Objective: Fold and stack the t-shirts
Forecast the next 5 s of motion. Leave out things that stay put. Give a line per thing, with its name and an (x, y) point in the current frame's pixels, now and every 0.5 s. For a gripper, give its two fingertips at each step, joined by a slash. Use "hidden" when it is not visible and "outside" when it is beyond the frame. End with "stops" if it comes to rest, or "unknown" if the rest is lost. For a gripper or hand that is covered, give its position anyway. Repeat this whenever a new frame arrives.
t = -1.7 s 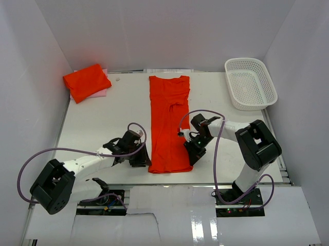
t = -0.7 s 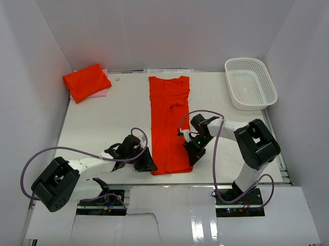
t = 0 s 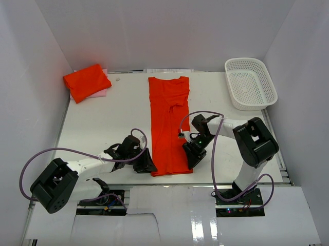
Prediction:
robot's right gripper: (189, 169)/(193, 166) (190, 168)/(193, 166) (188, 161)/(190, 158) (189, 169)/(192, 168) (187, 173)/(191, 173) (190, 168)/(194, 169) (189, 170)/(193, 171) (189, 171)/(192, 172) stops

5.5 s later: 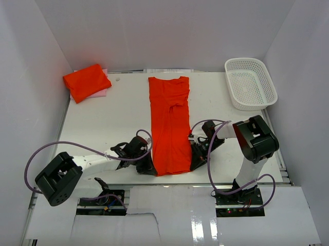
red t-shirt: (170, 126) (170, 127) (170, 125) (170, 123) (170, 119) (171, 116) (171, 114) (170, 113) (170, 112) stops
robot's left gripper: (157, 174)/(157, 174) (158, 175)/(158, 175) (156, 171)/(156, 171) (157, 162)/(157, 162) (160, 156)/(160, 156) (161, 144)/(161, 144) (160, 135)/(160, 135) (158, 129)/(158, 129) (160, 123)/(160, 123) (159, 119)/(159, 119) (158, 114)/(158, 114)
robot's right gripper: (190, 169)/(190, 169) (190, 169)/(190, 169) (190, 165)/(190, 165) (191, 162)/(191, 162) (188, 148)/(188, 148) (188, 145)/(188, 145) (187, 137)/(187, 137) (187, 129)/(187, 129) (187, 126)/(187, 126) (186, 120)/(186, 120) (185, 116)/(185, 116)

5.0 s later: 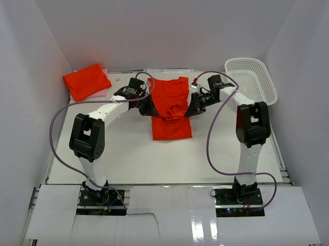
robot's left gripper: (158, 115)/(158, 115) (158, 114)/(158, 114) (158, 115)/(158, 115) (159, 112)/(159, 112) (152, 108)/(160, 106) (150, 97)/(158, 96) (166, 128)/(166, 128) (172, 129)/(172, 129) (172, 132)/(172, 132) (170, 135)/(170, 135) (168, 138)/(168, 138)
robot's right gripper: (185, 116)/(185, 116) (185, 115)/(185, 115) (184, 115)/(184, 115) (184, 112)/(184, 113) (183, 110)/(185, 110) (187, 95)/(189, 94) (182, 105)/(182, 105) (171, 113)/(171, 113) (168, 119)/(168, 119) (163, 121)/(163, 121) (161, 119)/(161, 119)

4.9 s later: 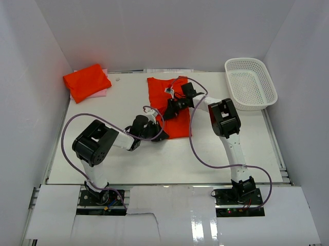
red t-shirt: (170, 109) (169, 105) (167, 99) (167, 98) (168, 97) stops
robot's left gripper: (169, 137)/(169, 137) (167, 140)/(167, 140) (166, 142)/(166, 142) (163, 135)/(163, 135) (161, 136)/(161, 136) (149, 113)/(152, 112) (150, 101)/(156, 101) (150, 102)/(156, 102) (151, 99)/(157, 99) (152, 96)/(158, 96) (156, 98)/(159, 98)
robot's right gripper: (161, 119)/(161, 119) (157, 110)/(157, 110) (157, 97)/(157, 97) (159, 80)/(159, 80) (160, 93)/(160, 93) (162, 94)/(164, 92) (182, 90)/(189, 88) (180, 93)/(186, 91) (182, 95)/(184, 94) stops

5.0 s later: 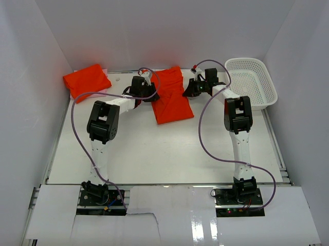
red t-shirt: (169, 95) (169, 95) (168, 95) (168, 95) (168, 94) (168, 95) (168, 95) (168, 95) (168, 97) (173, 105) (180, 122)
robot's left gripper: (155, 97)/(160, 97) (157, 99)/(157, 99) (154, 98)/(154, 98) (150, 97)/(150, 97) (149, 96)/(150, 96) (144, 94)/(153, 92) (147, 111)/(155, 109) (154, 113)/(161, 111) (156, 115)/(159, 114) (158, 122)/(159, 122) (154, 138)/(155, 138)
robot's right gripper: (183, 95)/(183, 95) (183, 95)/(183, 95) (184, 94)/(184, 94) (184, 94)/(184, 94) (184, 94)/(186, 94) (183, 94)/(189, 92) (186, 106)/(192, 105) (183, 111)/(188, 110) (186, 115)/(186, 115) (190, 126)/(190, 126) (196, 148)/(196, 148)

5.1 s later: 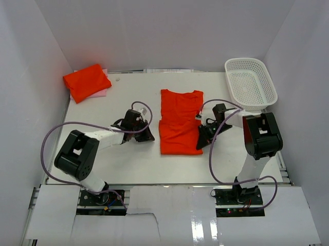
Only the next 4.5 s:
robot's left gripper: (154, 139)/(154, 139) (153, 150)/(154, 150) (152, 140)/(159, 139) (177, 95)/(191, 96) (196, 86)/(210, 87) (204, 89)/(217, 92) (209, 91)/(220, 96) (210, 92)/(220, 97) (208, 93)/(214, 99) (209, 92)/(211, 100)
robot's right gripper: (197, 149)/(197, 149) (194, 151)/(199, 149) (200, 131)/(207, 127) (204, 95)/(219, 92) (211, 76)/(225, 78) (210, 73)/(222, 76) (209, 71)/(220, 74) (212, 72)/(223, 76) (215, 72)/(224, 76) (216, 70)/(224, 74)

